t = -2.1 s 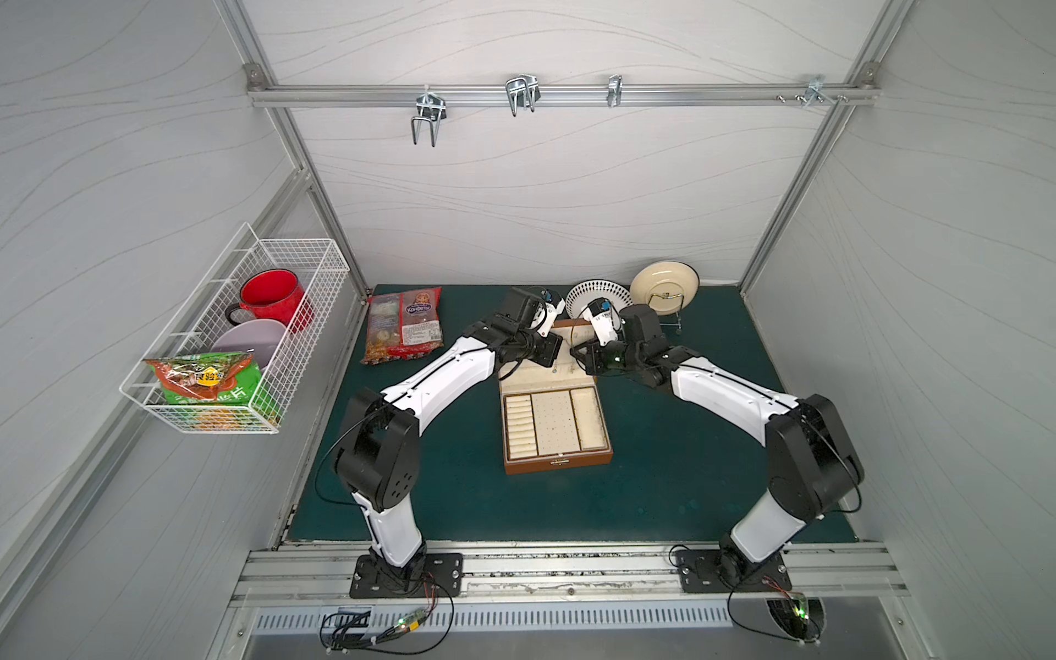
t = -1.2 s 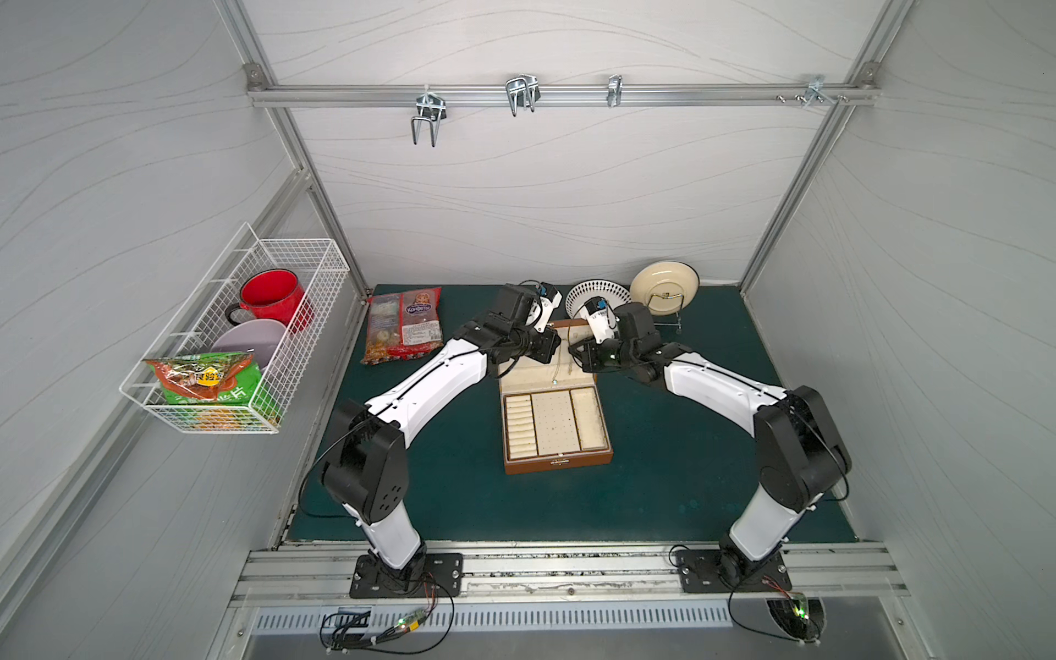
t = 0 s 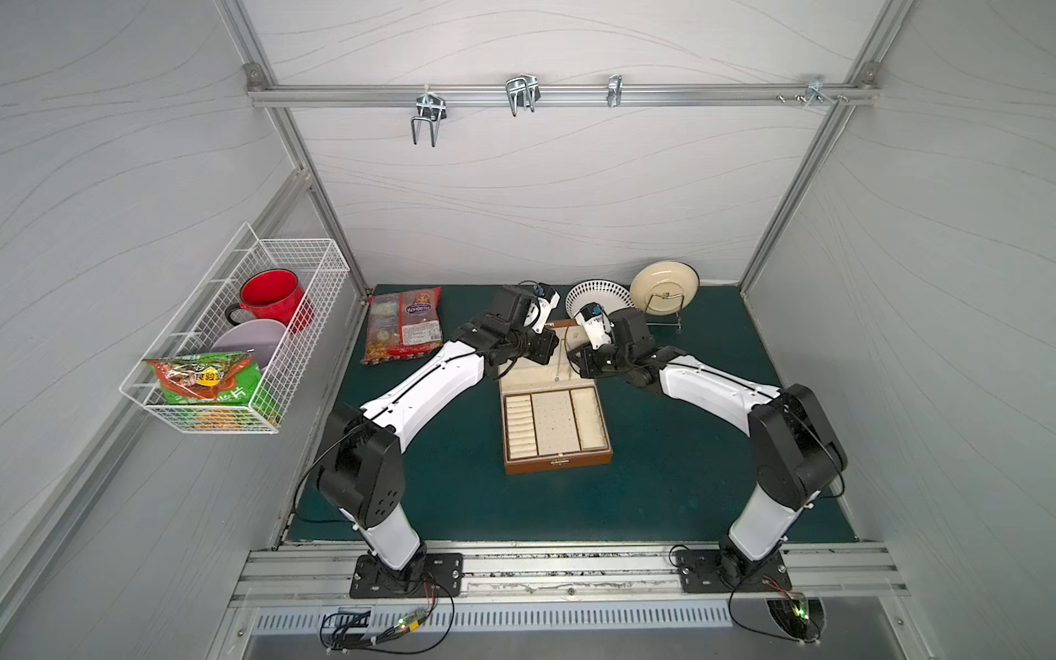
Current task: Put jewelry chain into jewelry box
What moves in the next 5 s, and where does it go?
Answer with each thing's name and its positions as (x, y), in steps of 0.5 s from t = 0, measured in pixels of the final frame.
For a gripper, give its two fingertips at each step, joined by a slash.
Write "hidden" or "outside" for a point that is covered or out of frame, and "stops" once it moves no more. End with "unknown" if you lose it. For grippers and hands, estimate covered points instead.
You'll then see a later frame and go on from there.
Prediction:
robot's left gripper: (553, 340)/(557, 342) (548, 340)/(553, 343) (537, 367)/(543, 370) (537, 367)/(543, 370) (535, 365)/(541, 367) (519, 372)/(527, 374) (506, 381)/(520, 384) (505, 412)/(517, 411) (509, 421)/(520, 419) stops
robot's right gripper: (568, 356)/(568, 356) (569, 354)/(577, 351) (575, 365)/(604, 351) (589, 368)/(622, 367) (588, 366)/(608, 374) (572, 386)/(582, 385) (570, 378)/(580, 377) (567, 375)/(576, 374) (564, 373)/(575, 372) (571, 370)/(571, 370) (581, 350)/(582, 350)

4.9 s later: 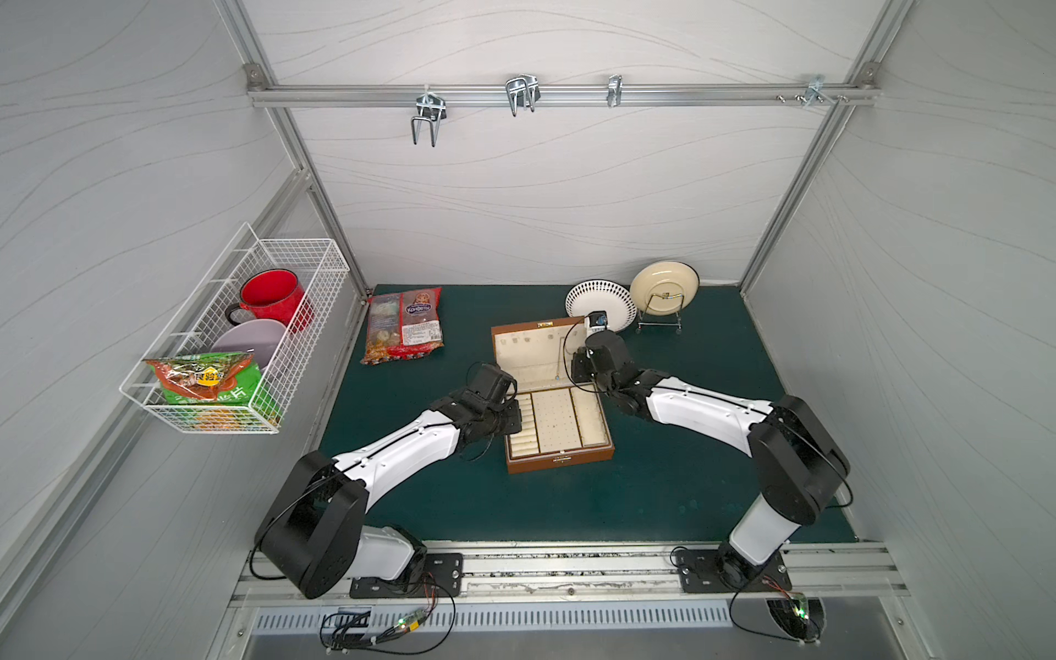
robot's left gripper: (509, 421)/(520, 419) (510, 421)/(521, 419) (511, 421)/(521, 419) (511, 421)/(521, 419) (511, 420)/(521, 419) (514, 426)/(524, 425) (528, 428)/(536, 428) stops
robot's right gripper: (580, 351)/(580, 351) (582, 345)/(582, 345) (578, 351)/(578, 351) (572, 353)/(582, 353) (587, 345)/(602, 349) (579, 356)/(588, 368) stops

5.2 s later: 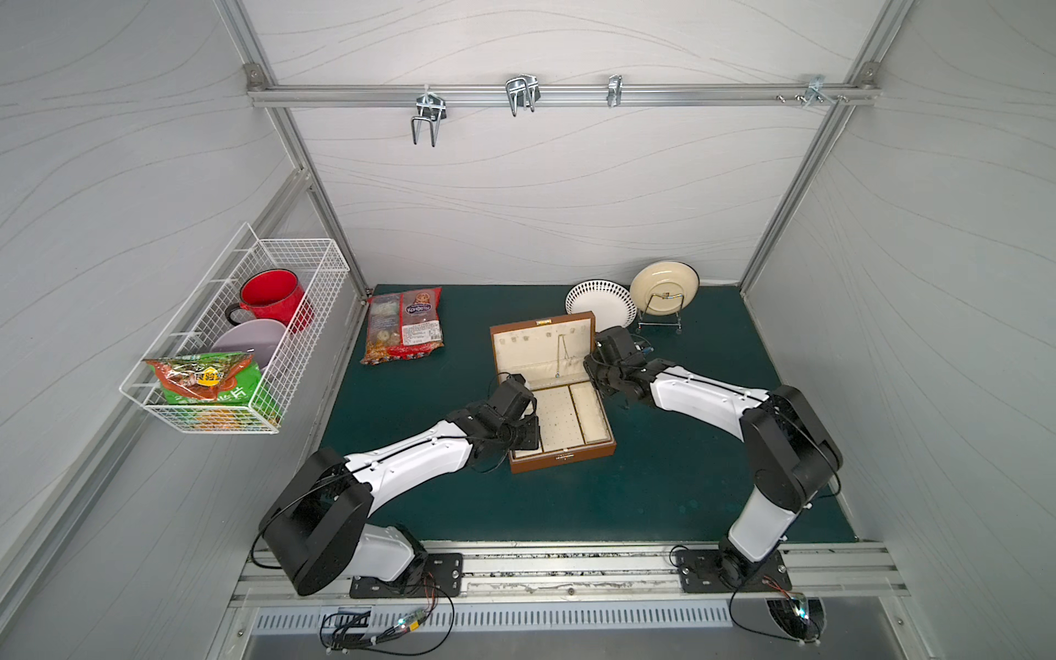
robot's right gripper: (589, 363)/(591, 369) (586, 360)/(591, 370) (577, 352)/(583, 362) (568, 357)/(576, 366) (569, 359)/(576, 367) (569, 361)/(576, 367) (571, 364)/(573, 366) (576, 356)/(577, 356) (582, 345)/(583, 346) (577, 347)/(584, 353) (576, 355)/(582, 360)

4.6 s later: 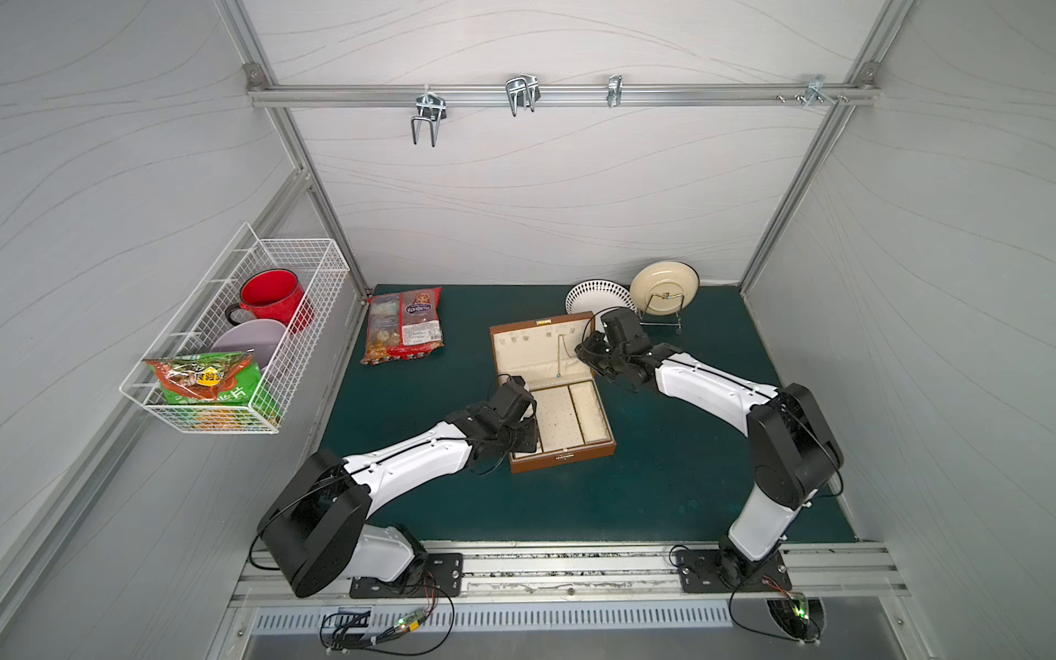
robot's left gripper: (528, 435)/(534, 435) (528, 435)/(534, 435) (529, 435)/(534, 435) (529, 435)/(534, 435) (529, 435)/(534, 435) (529, 435)/(534, 435) (529, 435)/(534, 435) (529, 435)/(534, 435) (528, 434)/(533, 435) (519, 418)/(528, 419) (508, 385)/(520, 389)

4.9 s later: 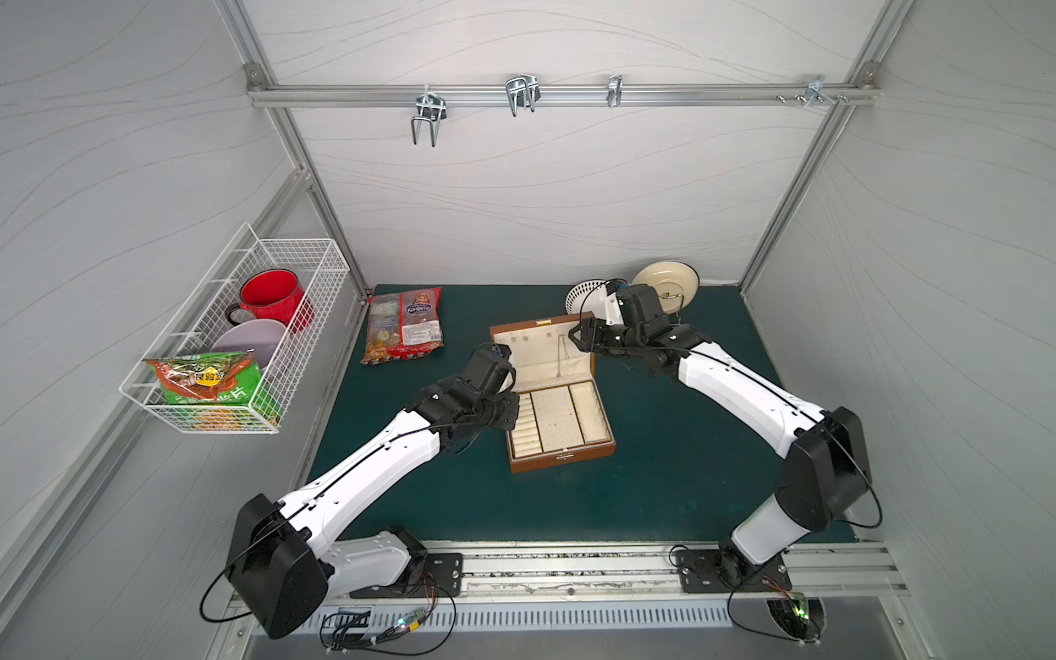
robot's left gripper: (504, 402)/(515, 405) (517, 370)/(529, 375) (518, 436)/(529, 438) (525, 437)/(535, 439) (525, 439)/(535, 440) (526, 439)/(535, 440) (525, 440)/(535, 441) (524, 440)/(534, 441) (515, 419)/(527, 421) (410, 400)/(455, 389) (384, 402)/(424, 392)
robot's right gripper: (570, 335)/(590, 339) (581, 361)/(612, 340) (572, 354)/(592, 318) (564, 349)/(577, 310) (562, 341)/(571, 308) (563, 336)/(570, 310) (563, 332)/(569, 310) (563, 330)/(569, 309) (578, 346)/(600, 308) (650, 367)/(691, 353) (677, 376)/(719, 379)

